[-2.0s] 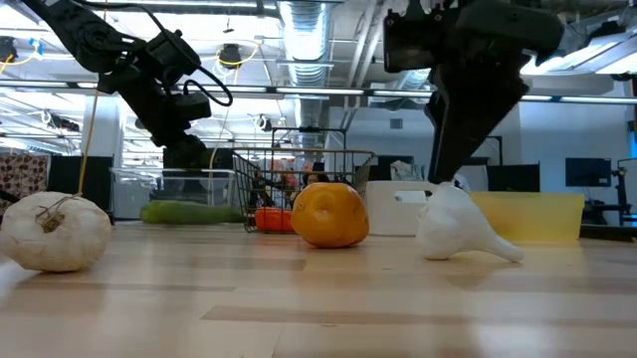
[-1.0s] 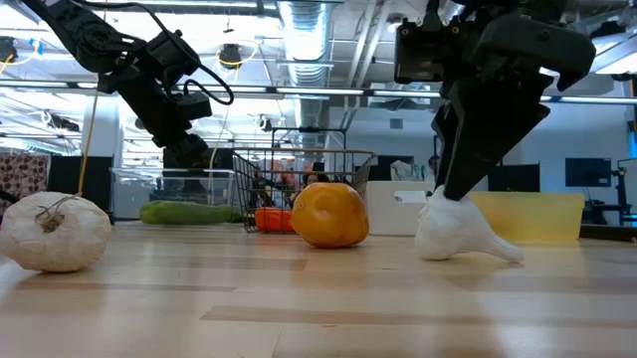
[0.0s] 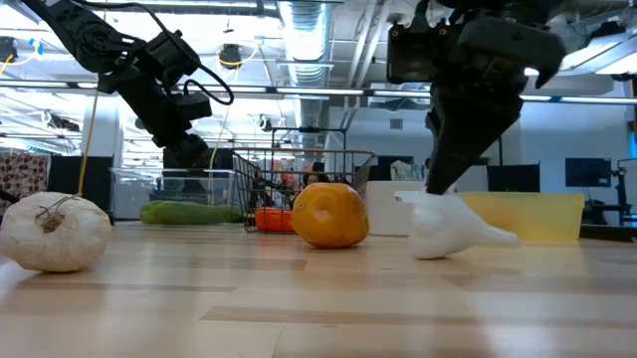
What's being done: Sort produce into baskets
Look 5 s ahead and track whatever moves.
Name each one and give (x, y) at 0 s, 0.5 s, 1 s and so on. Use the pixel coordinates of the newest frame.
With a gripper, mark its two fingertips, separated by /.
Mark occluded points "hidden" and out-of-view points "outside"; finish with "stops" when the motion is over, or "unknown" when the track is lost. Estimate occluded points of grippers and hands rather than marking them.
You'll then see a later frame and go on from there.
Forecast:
white garlic bulb: (452, 226) (451, 226) (450, 226) (450, 227) (448, 227) (428, 209) (396, 168) (391, 151) (399, 159) (401, 161) hidden
robot's left gripper: (193, 158)/(203, 171) (193, 158)/(203, 171) (193, 158)/(203, 171) (193, 158)/(203, 171) (193, 158)/(203, 171) (194, 156)/(204, 169) (235, 122)/(242, 126) (249, 99)/(246, 90) (245, 84)/(234, 66) (236, 69)/(218, 44) (224, 62)/(197, 32)
robot's right gripper: (440, 203)/(437, 204) (427, 188)/(424, 191) (433, 186)/(429, 196) (446, 179)/(437, 198) (463, 190)/(444, 207) (456, 239)/(441, 244) (400, 156)/(398, 164) (390, 156)/(394, 155) (400, 163)/(405, 160) (400, 164)/(407, 160) (401, 165)/(413, 162)

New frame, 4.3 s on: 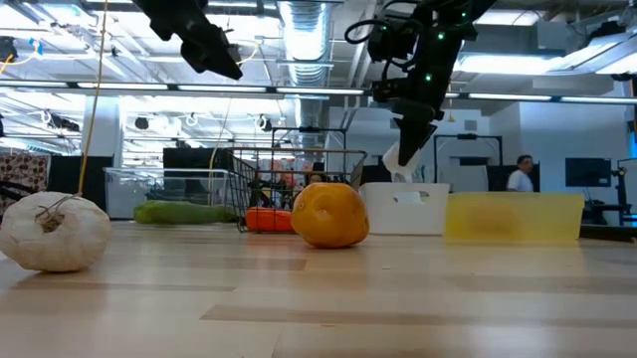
beige garlic bulb: (56, 232) (56, 232) (56, 232) (56, 232) (69, 232) (182, 177) (296, 87) (326, 44) (326, 44) (338, 71) (401, 107)
robot's left gripper: (240, 74)/(224, 52) (232, 64)/(211, 37) (175, 78)/(114, 36) (122, 186)/outside (117, 256)/(11, 267) (184, 210)/(147, 214) (314, 91)/(313, 98) (331, 53)/(334, 57) (332, 52)/(335, 57) (332, 45)/(337, 54) (287, 58)/(284, 73)
robot's right gripper: (401, 164)/(406, 161) (401, 165)/(410, 161) (400, 165)/(412, 162) (397, 163)/(408, 161) (393, 154)/(401, 153) (385, 130)/(403, 141) (322, 52)/(350, 96) (301, 23)/(326, 72) (306, 32)/(323, 66) (312, 54)/(326, 79) (375, 132)/(388, 138)

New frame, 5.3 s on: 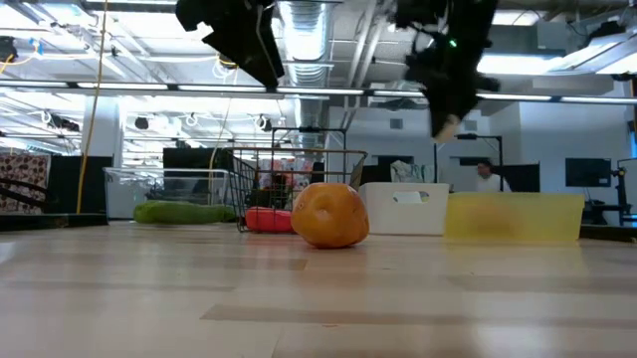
beige garlic bulb: (445, 128) (440, 137) (419, 156) (418, 197) hidden hidden hidden hidden hidden hidden hidden
robot's left gripper: (281, 73)/(274, 85) (288, 73)/(278, 81) (289, 72)/(279, 80) (267, 58)/(255, 63) (195, 59)/(185, 48) (164, 70)/(152, 54) (158, 75)/(144, 60) (161, 73)/(145, 57) (161, 77)/(145, 60) (162, 79)/(150, 65) (164, 105)/(152, 92)
robot's right gripper: (430, 136)/(442, 136) (429, 147)/(440, 146) (408, 163)/(422, 162) (416, 181)/(431, 179) (385, 112)/(396, 117) (348, 77)/(356, 91) (313, 63)/(321, 99) (312, 62)/(314, 98) (332, 58)/(306, 75) (330, 149)/(303, 144) (344, 199)/(316, 189)

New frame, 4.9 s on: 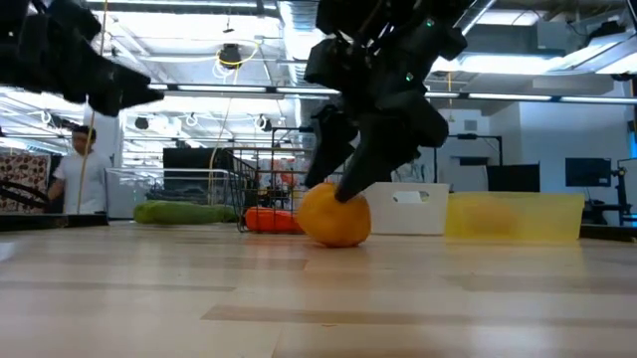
orange-yellow potato: (334, 215) (342, 215) (346, 215) (348, 199) (368, 180) (416, 159) (463, 138) (490, 150) (511, 171) (526, 182) (532, 180)
robot's left gripper: (163, 95)/(150, 83) (167, 93)/(155, 79) (167, 93)/(153, 81) (165, 98)/(148, 87) (164, 93)/(144, 82) (172, 83)/(157, 75) (177, 99)/(165, 93) stops
robot's right gripper: (339, 197)/(310, 185) (360, 207)/(336, 201) (358, 206)/(348, 206) (358, 203)/(351, 205) (360, 141)/(353, 151) (397, 93)/(396, 98) (460, 123)/(468, 119) (471, 158)/(480, 151) (517, 182)/(518, 172) (525, 184)/(526, 173) (527, 183)/(528, 173)

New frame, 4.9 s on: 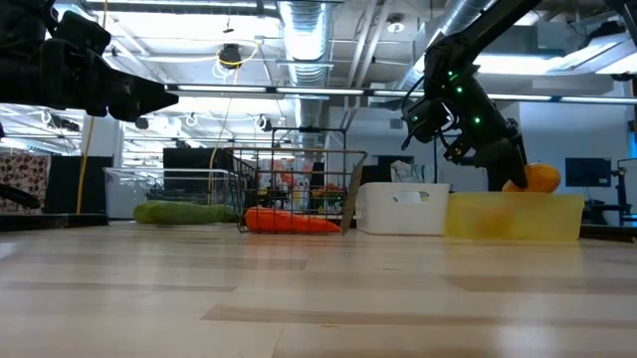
orange-yellow potato: (532, 180) (532, 181) (535, 183) (541, 205) (545, 219) stops
robot's right gripper: (527, 183)/(528, 173) (525, 182)/(528, 170) (527, 185)/(532, 173) (498, 158)/(519, 152) (471, 90)/(489, 105) (468, 76)/(469, 90) (486, 99)/(486, 101) (502, 82)/(502, 82) (501, 101)/(500, 102) (495, 120)/(493, 121) (498, 96)/(497, 97)

